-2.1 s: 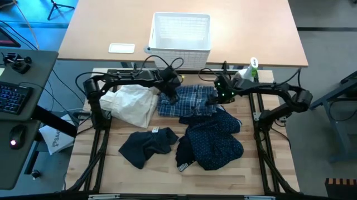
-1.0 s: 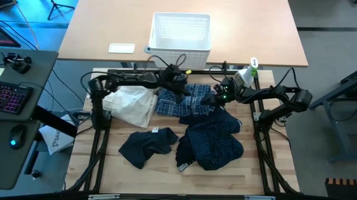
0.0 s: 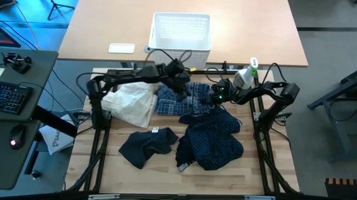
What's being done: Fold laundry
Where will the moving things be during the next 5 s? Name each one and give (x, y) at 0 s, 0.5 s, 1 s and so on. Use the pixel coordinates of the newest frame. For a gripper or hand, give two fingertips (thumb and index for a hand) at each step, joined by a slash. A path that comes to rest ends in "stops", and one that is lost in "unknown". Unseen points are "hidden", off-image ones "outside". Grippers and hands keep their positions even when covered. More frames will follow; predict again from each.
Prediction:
blue plaid garment: (185, 99) (187, 89) (189, 84) (189, 84) (189, 84) (190, 83) (191, 82) (192, 81) (194, 80) (191, 83) (185, 73)
robot's left gripper: (190, 95)/(190, 95) (177, 75)/(177, 75) (182, 73)/(183, 81) (178, 78)/(179, 86) (173, 84)/(177, 92) (179, 94)/(181, 103) (180, 93)/(183, 105) (185, 90)/(190, 100) (188, 85)/(192, 91) (187, 92)/(188, 92) (174, 79)/(174, 79)
robot's right gripper: (200, 102)/(201, 102) (196, 83)/(196, 83) (195, 78)/(195, 78) (195, 78)/(195, 78) (195, 78)/(195, 78) (195, 80)/(195, 80) (195, 80)/(195, 80) (195, 80)/(195, 80) (195, 80)/(195, 80) (195, 82)/(195, 83) (201, 77)/(200, 79)

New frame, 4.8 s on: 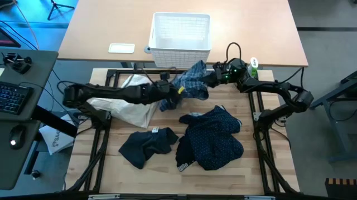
blue plaid garment: (187, 87) (182, 53) (182, 22) (179, 31) (176, 44) stops
navy dotted shirt: (213, 138) (213, 138) (213, 138) (213, 138) (213, 138) (213, 138) (213, 138) (213, 138) (212, 137) (214, 132) (219, 119)
navy underwear with logo waistband: (189, 152) (189, 152) (189, 152) (189, 152) (189, 152) (189, 152) (189, 152) (189, 152) (189, 152) (190, 150) (191, 145)
human hand: outside outside (143, 150)/(137, 143) (146, 152)/(145, 142) (145, 164)/(148, 152) outside outside outside outside outside outside
robot's left gripper: (180, 86)/(180, 87) (169, 55)/(169, 55) (171, 8)/(171, 8) (174, 31)/(175, 35) (173, 20)/(177, 28) (165, 33)/(169, 40) (164, 61)/(167, 68) (172, 74)/(176, 81) (176, 92)/(180, 98) (163, 96)/(167, 103) (153, 91)/(156, 99)
robot's right gripper: (199, 79)/(198, 82) (201, 79)/(199, 80) (196, 95)/(196, 96) (198, 95)/(198, 96) (200, 89)/(200, 90) (207, 88)/(209, 86) (213, 101)/(215, 98) (220, 124)/(222, 121) (221, 124)/(221, 124) (221, 90)/(221, 89) (227, 76)/(231, 74)

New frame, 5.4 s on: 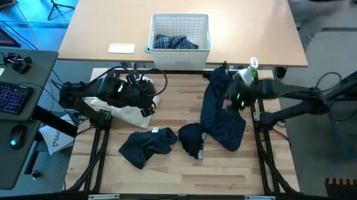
navy dotted shirt: (223, 109) (221, 106) (219, 106) (218, 107) (216, 104) (213, 97) (206, 88) (194, 85) stops
robot's left gripper: (150, 87)/(154, 95) (154, 88)/(158, 96) (155, 90)/(159, 98) (155, 97)/(158, 105) (155, 98)/(159, 107) (157, 91)/(161, 100) (156, 84)/(160, 92) (157, 86)/(164, 92) (176, 76)/(184, 86) (178, 73)/(187, 80) (191, 83)/(197, 89)
robot's right gripper: (224, 114)/(228, 110) (231, 150)/(235, 149) (201, 120)/(202, 119) (225, 146)/(223, 139) (217, 139)/(217, 137) (205, 93)/(205, 93) (201, 61)/(201, 61) (194, 44)/(194, 44) stops

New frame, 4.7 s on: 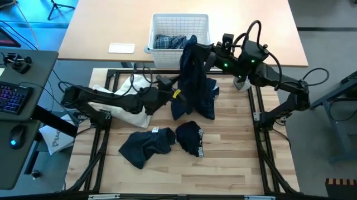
navy dotted shirt: (195, 84) (195, 84) (190, 88) (174, 106) (171, 109) (171, 108) (169, 96) (173, 91) (186, 103) (189, 100) (187, 114)
robot's left gripper: (183, 75)/(191, 82) (194, 87)/(198, 91) (180, 83)/(180, 83) (142, 94)/(142, 94) (134, 95)/(134, 95) (135, 95)/(135, 95) (138, 78)/(138, 78) (88, 63)/(88, 64) (126, 51)/(126, 51) (134, 68)/(134, 68) (68, 80)/(68, 80)
robot's right gripper: (192, 44)/(192, 44) (192, 44)/(192, 44) (192, 48)/(192, 48) (192, 90)/(195, 86) (192, 114)/(194, 107) (183, 116)/(183, 111) (197, 88)/(197, 88) (263, 67)/(263, 67) (264, 45)/(264, 45) (248, 67)/(248, 67) (338, 74)/(338, 74)

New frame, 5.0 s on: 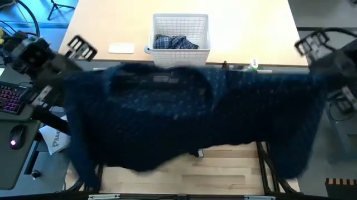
navy dotted shirt: (187, 114) (197, 114) (195, 124) (190, 121) (190, 120) (193, 121) (196, 121) (196, 121) (197, 121) (200, 119) (201, 119)
dark gray boxer briefs: hidden (147, 146) (146, 145) (146, 145) (146, 145) (146, 145) (146, 145) (146, 145) (142, 145) (128, 146) (128, 146)
robot's left gripper: (68, 80)/(68, 80) (136, 49)/(136, 49) (154, 77)/(154, 77) (153, 72)/(153, 72) (149, 68)/(149, 68) (154, 60)/(155, 61) (150, 58)/(153, 61) (149, 105)/(150, 108) (150, 135)/(153, 137) (129, 135)/(132, 137) (161, 138)/(164, 141)
robot's right gripper: (338, 74)/(338, 74) (253, 50)/(253, 50) (234, 83)/(234, 83) (226, 84)/(226, 84) (230, 73)/(230, 73) (225, 70)/(227, 69) (211, 77)/(216, 74) (206, 115)/(208, 111) (216, 126)/(218, 124) (227, 121)/(229, 119) (222, 113)/(223, 111)

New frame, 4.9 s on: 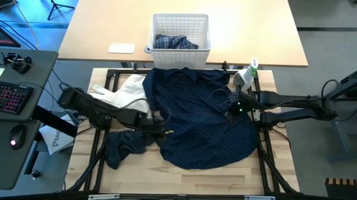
navy dotted shirt: (200, 119) (202, 119) (211, 113) (212, 111) (210, 111) (205, 115) (202, 117) (203, 116) (204, 116) (205, 118) (206, 122)
dark gray boxer briefs: (128, 146) (128, 146) (128, 146) (128, 146) (128, 146) (128, 146) (128, 146) (127, 146) (124, 146) (120, 145) (120, 145)
navy underwear with logo waistband: hidden hidden (198, 124) (198, 124) (196, 126) (187, 134) (178, 142) (172, 144) (155, 152) (137, 163) (139, 164)
robot's left gripper: (161, 137)/(164, 140) (180, 139)/(180, 140) (211, 105)/(211, 105) (218, 104)/(218, 105) (192, 124)/(193, 127) (191, 124)/(192, 128) (166, 137)/(167, 138) (160, 136)/(161, 139) (155, 142)/(156, 145) (143, 146)/(145, 148) (162, 107)/(163, 109)
robot's right gripper: (223, 114)/(225, 112) (213, 118)/(213, 114) (212, 120)/(214, 113) (213, 108)/(213, 107) (238, 92)/(238, 92) (237, 95)/(237, 95) (237, 95)/(237, 95) (239, 95)/(239, 95) (241, 97)/(241, 97) (236, 105)/(236, 105) (220, 148)/(220, 148)

